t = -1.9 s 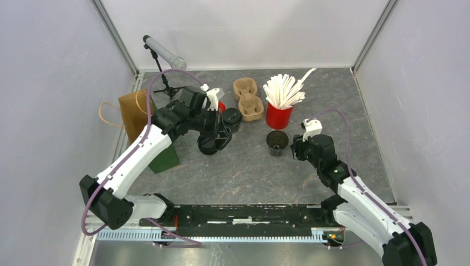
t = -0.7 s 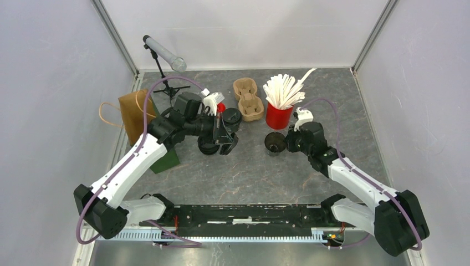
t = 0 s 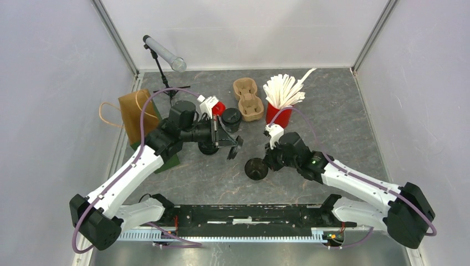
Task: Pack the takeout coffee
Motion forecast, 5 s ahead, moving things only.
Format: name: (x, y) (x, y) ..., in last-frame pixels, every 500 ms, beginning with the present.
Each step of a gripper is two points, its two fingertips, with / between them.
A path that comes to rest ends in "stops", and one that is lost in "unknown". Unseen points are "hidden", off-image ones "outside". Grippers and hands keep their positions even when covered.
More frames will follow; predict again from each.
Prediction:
black cup lid: (235, 148) (244, 147) (246, 146) (247, 147) (249, 147) (252, 144) (257, 155) (256, 163) (255, 166) stops
robot's left gripper: (237, 144)/(237, 144) (243, 142)/(243, 142) (245, 140)/(245, 140) (245, 140)/(245, 140) (246, 140)/(246, 140) (238, 140)/(247, 135) (226, 141)/(239, 140) (230, 156)/(242, 155) (236, 162)/(247, 162) (235, 165)/(246, 164) (235, 166)/(245, 165)
robot's right gripper: (263, 160)/(264, 160) (257, 150)/(272, 137) (252, 156)/(263, 133) (244, 159)/(254, 134) (243, 158)/(252, 135) (248, 155)/(258, 135) (255, 166)/(267, 149) (256, 174)/(267, 158) (252, 176)/(264, 160) stops

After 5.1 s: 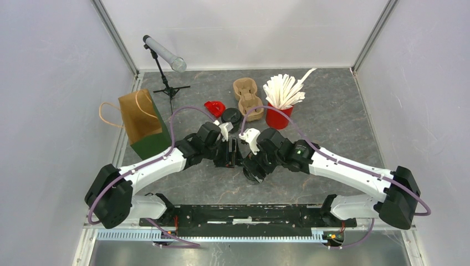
robot's left gripper: (234, 166)/(246, 165) (237, 164)/(250, 164) (239, 166)/(251, 166) (241, 166)/(249, 167) (240, 168)/(250, 168) (239, 176)/(249, 174) (244, 175)/(252, 172) (245, 177)/(251, 175) (246, 176)/(250, 175) (243, 176)/(252, 173) (243, 172)/(252, 169)
robot's right gripper: (251, 176)/(263, 159) (255, 172)/(268, 157) (259, 162)/(271, 152) (257, 168)/(267, 159) stops

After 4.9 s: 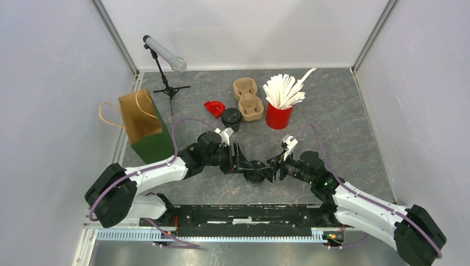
robot's left gripper: (244, 171)/(253, 168) (244, 172)/(250, 171) (247, 170)/(252, 170) (249, 168)/(254, 169) (250, 167)/(254, 168) (243, 164)/(254, 164) (244, 175)/(253, 172) (251, 178)/(257, 174) (253, 178)/(256, 176) (253, 178)/(255, 176) (249, 167)/(257, 164)

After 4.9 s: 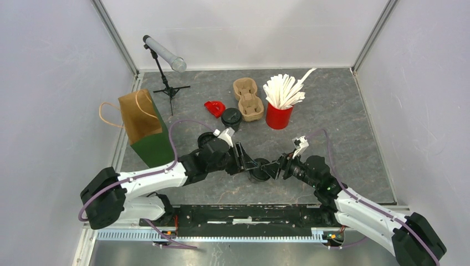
black coffee cup: (259, 170) (254, 170) (253, 170) (253, 170) (253, 170) (253, 169) (253, 168) (253, 168) (259, 160) (264, 155) (266, 154)
black cup lid: (259, 169) (254, 168) (253, 168) (253, 168) (253, 168) (253, 167) (253, 166) (253, 166) (259, 156) (264, 152) (266, 151)
robot's left gripper: (249, 168)/(257, 165) (241, 164)/(251, 162) (225, 144)/(242, 147) (209, 139)/(227, 145) (204, 140)/(222, 147) stops
robot's right gripper: (262, 167)/(271, 163) (262, 160)/(275, 152) (251, 169)/(265, 155) (248, 171)/(261, 155) (247, 173)/(260, 157) (247, 171)/(260, 154) (248, 172)/(261, 155) (249, 172)/(261, 155) (251, 162)/(265, 147) (253, 152)/(267, 138) (259, 151)/(273, 138)

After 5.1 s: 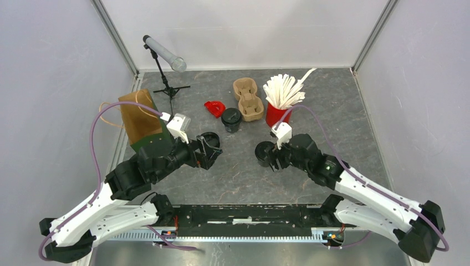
black coffee cup: (266, 154) (266, 154) (266, 154) (265, 152) (260, 144) (252, 135) (251, 133) (250, 134) (253, 141) (260, 148) (262, 150)
black cup lid: (266, 151) (266, 151) (266, 151) (265, 149) (259, 140) (250, 129) (248, 127) (246, 128) (248, 136) (255, 143) (257, 145)
robot's left gripper: (203, 143)/(221, 149) (203, 143)/(222, 149) (203, 143)/(222, 149) (203, 143)/(222, 149) (203, 142)/(223, 148) (190, 130)/(214, 133) (176, 127)/(201, 130) (160, 127)/(186, 129) (176, 132)/(199, 136) (224, 136)/(241, 142) (244, 132)/(258, 136)
robot's right gripper: (265, 158)/(277, 148) (269, 178)/(283, 168) (263, 172)/(276, 163) (262, 167)/(274, 159) (257, 153)/(270, 146) (255, 148)/(267, 141) (249, 141)/(262, 133) (247, 134)/(256, 128) (254, 142)/(261, 138) (262, 151)/(269, 146) (269, 151)/(286, 144)

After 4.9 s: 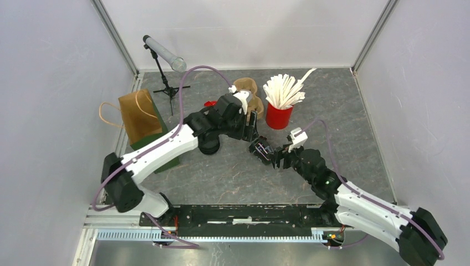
black coffee cup: (262, 150) (263, 151) (265, 151) (258, 146) hidden (250, 134) stops
black cup lid: (257, 145) (258, 145) (259, 145) hidden hidden (248, 130) (250, 133) (251, 134) hidden (251, 134) (251, 134)
robot's left gripper: (242, 132)/(257, 136) (250, 141)/(263, 145) (259, 142)/(262, 144) (252, 139)/(256, 141) (248, 131)/(251, 134) (252, 132)/(255, 134) (253, 133)/(257, 138) (256, 131)/(265, 141) (241, 109)/(262, 120) (177, 117)/(202, 122) (158, 122)/(184, 124)
robot's right gripper: (268, 152)/(283, 145) (282, 145)/(301, 140) (283, 148)/(303, 142) (285, 149)/(305, 143) (290, 147)/(310, 141) (294, 145)/(315, 140) (296, 145)/(317, 141) (296, 145)/(317, 141) (288, 149)/(309, 143) (269, 146)/(286, 137) (228, 100)/(240, 93)

